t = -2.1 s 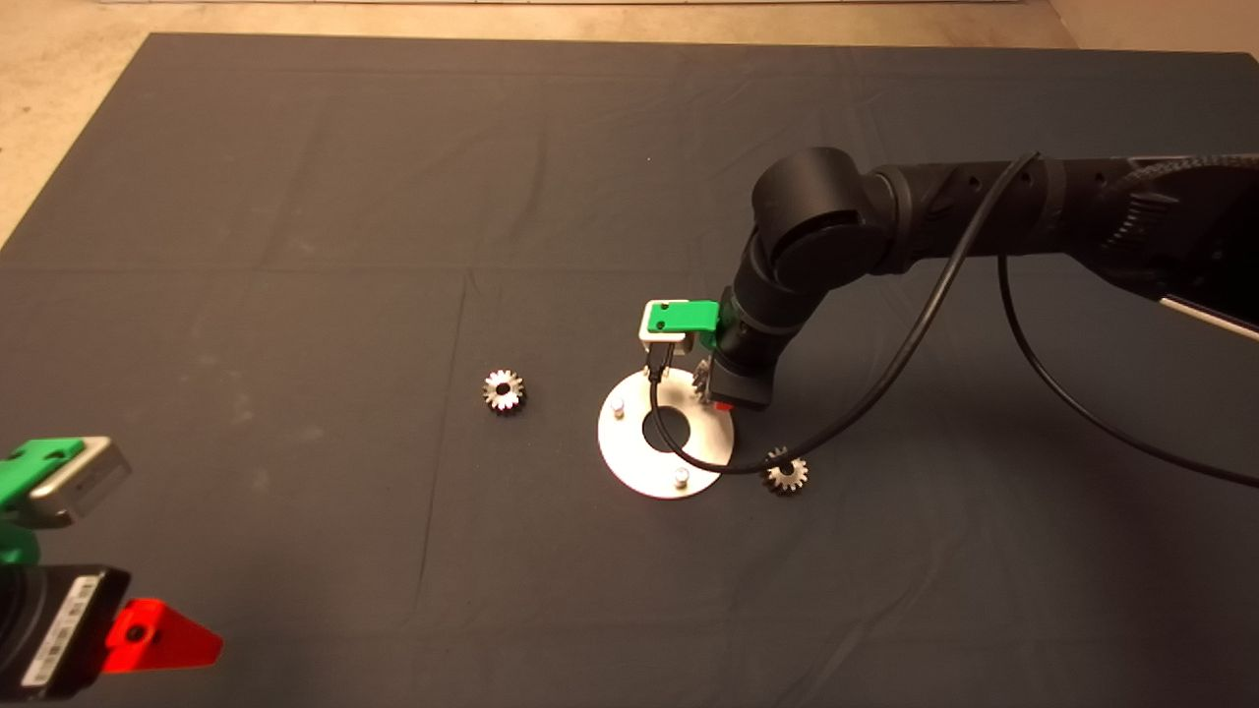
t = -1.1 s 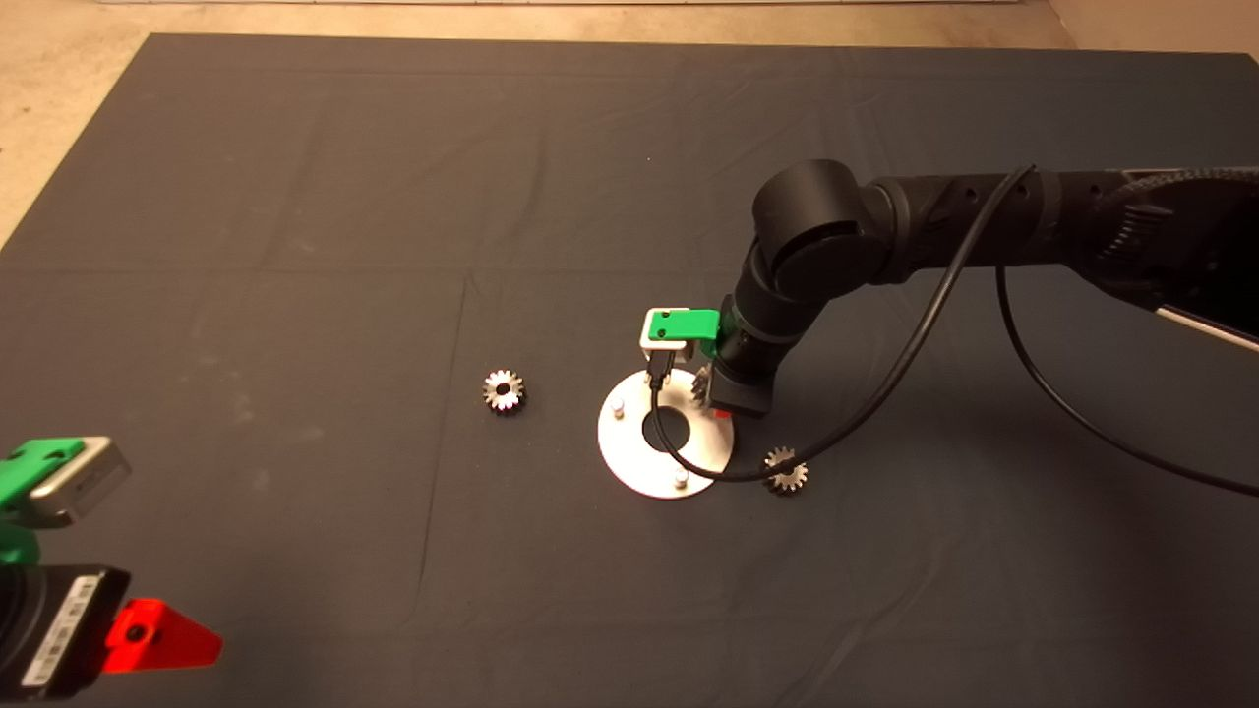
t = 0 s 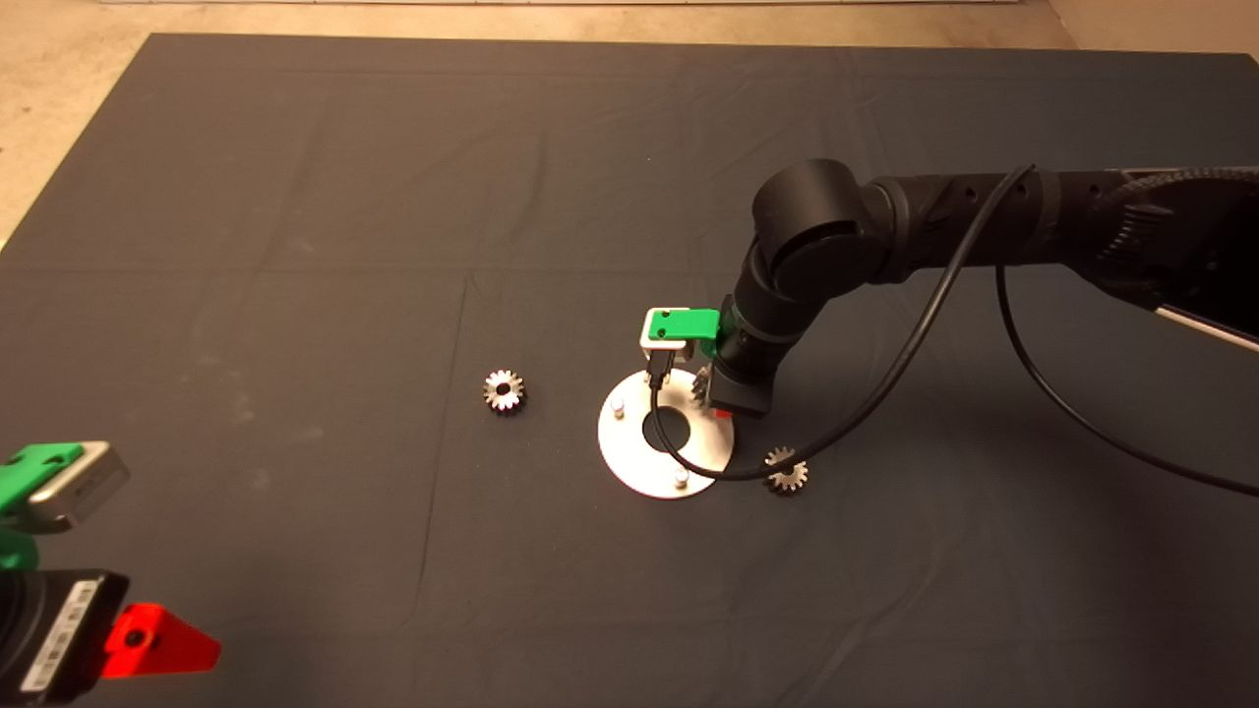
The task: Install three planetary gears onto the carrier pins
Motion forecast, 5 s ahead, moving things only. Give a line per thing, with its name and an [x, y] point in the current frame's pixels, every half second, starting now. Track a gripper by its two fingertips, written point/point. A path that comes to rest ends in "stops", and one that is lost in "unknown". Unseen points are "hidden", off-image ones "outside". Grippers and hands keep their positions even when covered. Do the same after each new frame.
robot's right gripper: [720, 409]/[725, 380] [719, 408]/[724, 378] [718, 405]/[723, 376] [714, 396]/[721, 366] [711, 395]/[717, 366] [709, 396]/[715, 366] [709, 397]/[716, 365] [718, 396]/[726, 358] [795, 379]/[810, 329] [796, 418]/[846, 373] [808, 526]/[867, 472]

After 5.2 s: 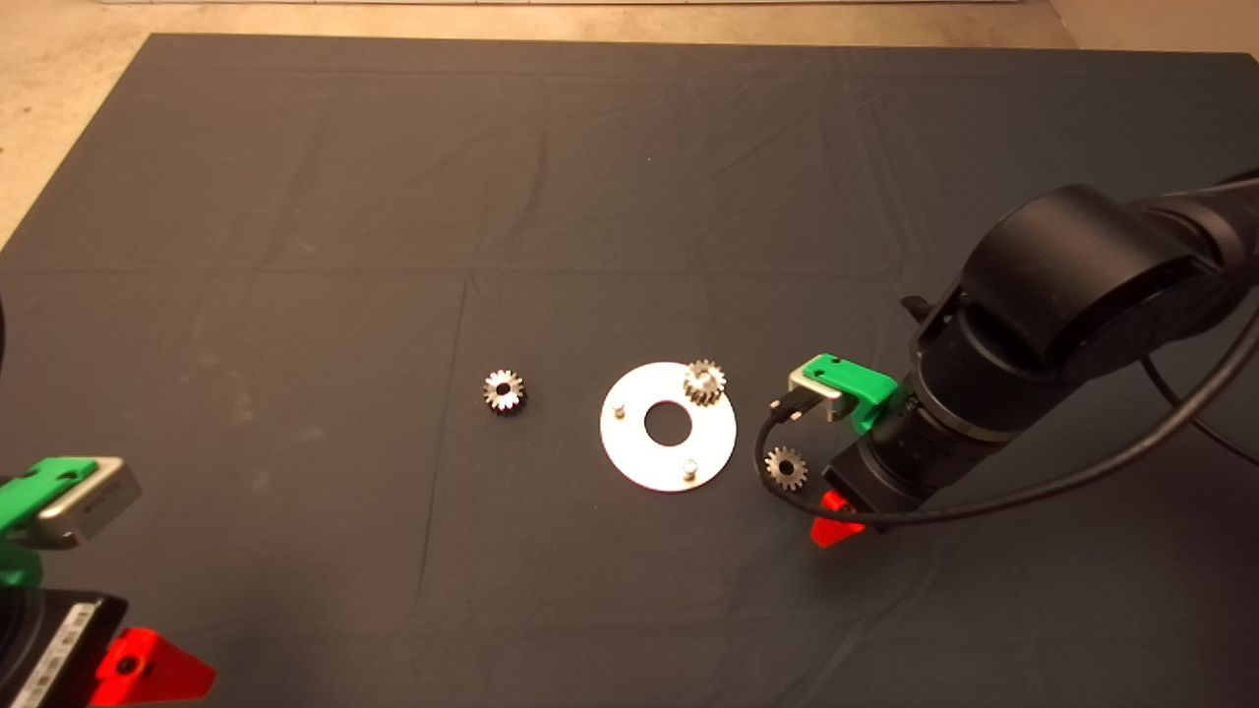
robot's left gripper: [32, 688]/[189, 685] [32, 688]/[189, 686] [32, 688]/[188, 687] [13, 701]/[174, 692] [9, 705]/[171, 696] [8, 706]/[169, 698] [7, 706]/[168, 698] [7, 706]/[168, 698] [6, 706]/[168, 698] outside/[158, 703] outside/[155, 705]
robot's right gripper: [821, 539]/[882, 489] [845, 537]/[913, 499] [830, 536]/[876, 477] [808, 521]/[843, 455] [807, 511]/[840, 454] [807, 504]/[839, 452] [802, 497]/[834, 446] [779, 493]/[811, 443] [775, 496]/[807, 447] [774, 494]/[804, 449] [767, 497]/[794, 456]

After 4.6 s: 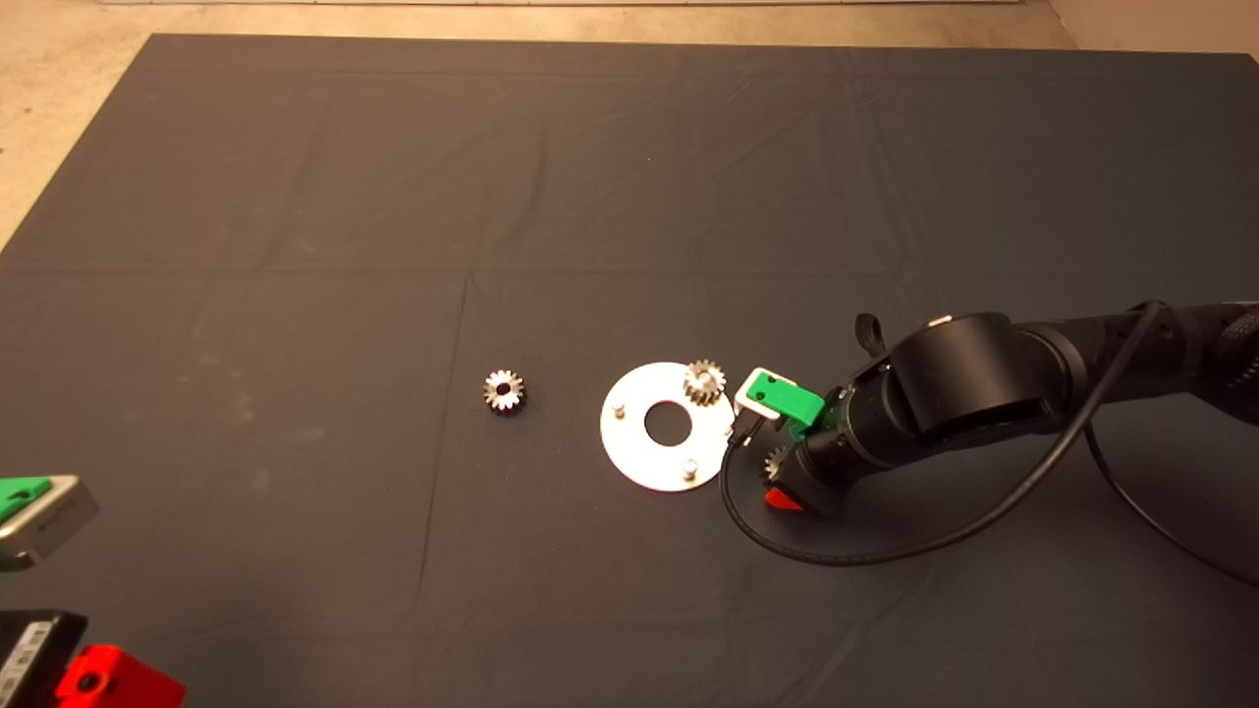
small silver gear: [785, 470] [785, 470] [783, 470] [781, 470] [781, 470] [780, 462] [771, 450] [735, 461] [703, 460] [700, 453] [697, 445]
robot's right gripper: [773, 494]/[802, 449] [767, 496]/[793, 457] [769, 493]/[789, 462] [769, 490]/[788, 461] [769, 489]/[788, 462] [768, 489]/[786, 462] [769, 472]/[786, 442] [736, 494]/[751, 460] [694, 480]/[710, 448] [690, 471]/[704, 439] [692, 466]/[704, 433]

